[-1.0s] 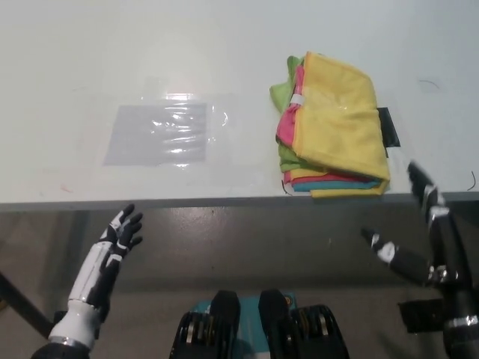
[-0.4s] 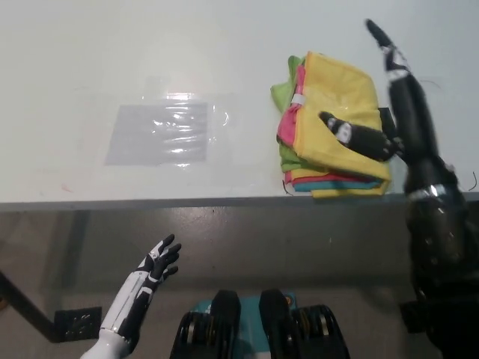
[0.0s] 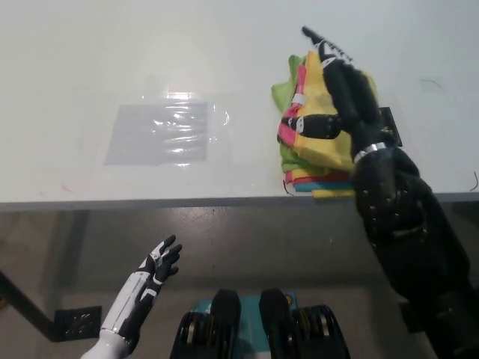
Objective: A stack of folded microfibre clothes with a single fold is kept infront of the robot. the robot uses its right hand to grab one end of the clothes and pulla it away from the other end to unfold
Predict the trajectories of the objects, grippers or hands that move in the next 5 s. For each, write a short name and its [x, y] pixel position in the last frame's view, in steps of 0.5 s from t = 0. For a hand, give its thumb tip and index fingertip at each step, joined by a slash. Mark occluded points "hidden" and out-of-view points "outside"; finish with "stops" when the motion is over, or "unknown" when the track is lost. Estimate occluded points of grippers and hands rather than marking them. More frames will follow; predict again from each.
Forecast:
stack of multicoloured microfibre cloths: [333, 126] [333, 126] [335, 125] [337, 129] [343, 131] [361, 133] [372, 133] stops
left robot hand: [168, 261]/[174, 236] [168, 261]/[174, 236] [172, 257]/[176, 232] [180, 260]/[177, 230] [185, 262]/[177, 232] [186, 266]/[176, 235] [185, 273]/[173, 239] [184, 277]/[172, 242] [176, 282]/[168, 252] [139, 264]/[143, 242] [132, 257]/[136, 233]
right robot hand: [283, 120]/[303, 28] [291, 153]/[307, 78] [293, 159]/[320, 94] [325, 121]/[349, 92] [351, 118]/[384, 97] [414, 121]/[451, 112] [454, 132]/[478, 123] outside [403, 197]/[478, 150] [346, 262]/[420, 185] [349, 282]/[400, 214]

